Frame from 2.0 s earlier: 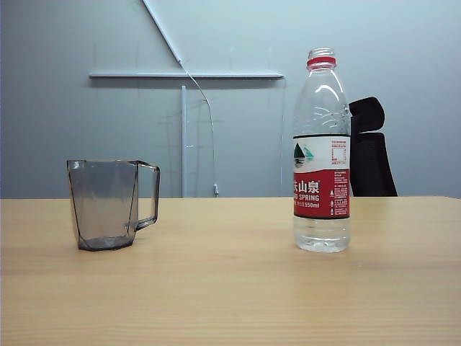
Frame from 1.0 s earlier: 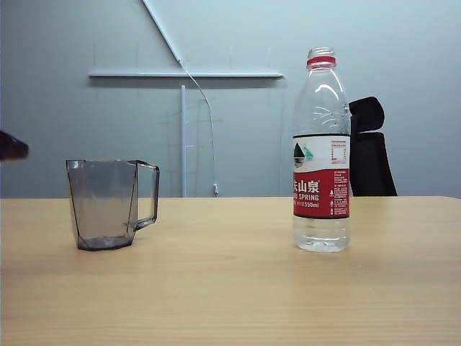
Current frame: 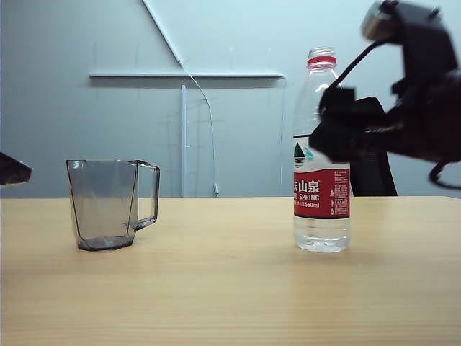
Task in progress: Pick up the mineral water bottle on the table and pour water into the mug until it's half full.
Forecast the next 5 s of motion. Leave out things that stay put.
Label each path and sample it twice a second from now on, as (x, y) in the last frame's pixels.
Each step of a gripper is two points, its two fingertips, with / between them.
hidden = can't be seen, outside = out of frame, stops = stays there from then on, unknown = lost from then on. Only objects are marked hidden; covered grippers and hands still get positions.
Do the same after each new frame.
clear water bottle with red label: (322, 152) (322, 152) (323, 152) (325, 152) (307, 152) (236, 142) (206, 146) (206, 144) (197, 143) (197, 142) (197, 132)
robot's left gripper: (26, 174)/(26, 174) (26, 174)/(26, 174) (26, 174)/(26, 174) (26, 173)/(26, 173) (6, 174)/(6, 174) outside outside outside outside outside outside
robot's right gripper: (311, 141)/(373, 142) (290, 168)/(348, 169) (290, 167)/(348, 169) (298, 166)/(338, 168) (281, 165)/(309, 166) (193, 172)/(216, 159) (203, 172)/(218, 153) (205, 170)/(215, 147) (203, 171)/(208, 146) (206, 169)/(209, 143) (206, 157)/(207, 131)

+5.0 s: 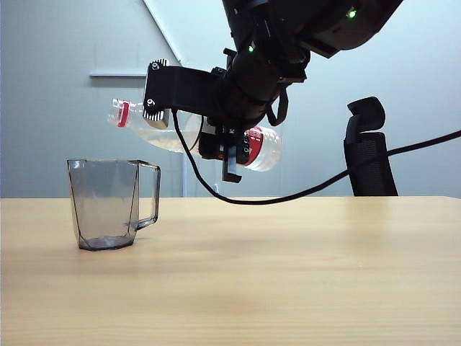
robot's right gripper: (206, 157)/(207, 131) (205, 154)/(204, 128) (204, 156)/(201, 130) (208, 156)/(205, 130) (212, 155)/(208, 129) stops

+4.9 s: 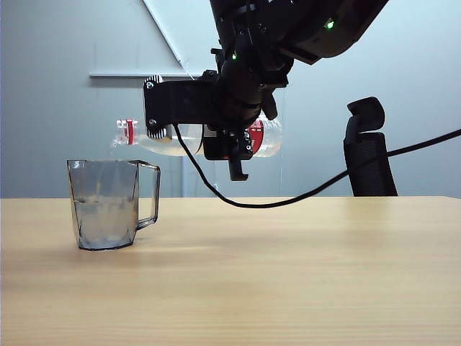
clear water bottle with red label: (201, 134) (202, 136) (211, 136) (233, 148) (234, 151) (229, 152) (223, 153) (222, 154) (229, 153) stops
robot's right gripper: (213, 153)/(211, 127) (205, 161)/(213, 137) (195, 155)/(220, 147) (216, 167)/(243, 168) (217, 168)/(243, 172) (201, 177)/(242, 182) (194, 191)/(248, 197) (198, 183)/(252, 190) (213, 183)/(269, 189) (206, 162)/(262, 174) (234, 141)/(269, 152)

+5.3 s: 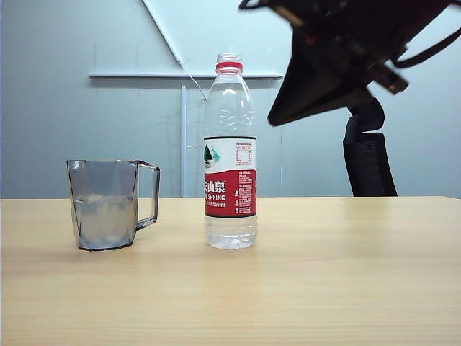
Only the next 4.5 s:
robot's right gripper: (273, 120)/(273, 120) (289, 99)/(289, 99) (316, 91)/(316, 91) outside outside outside outside outside outside outside

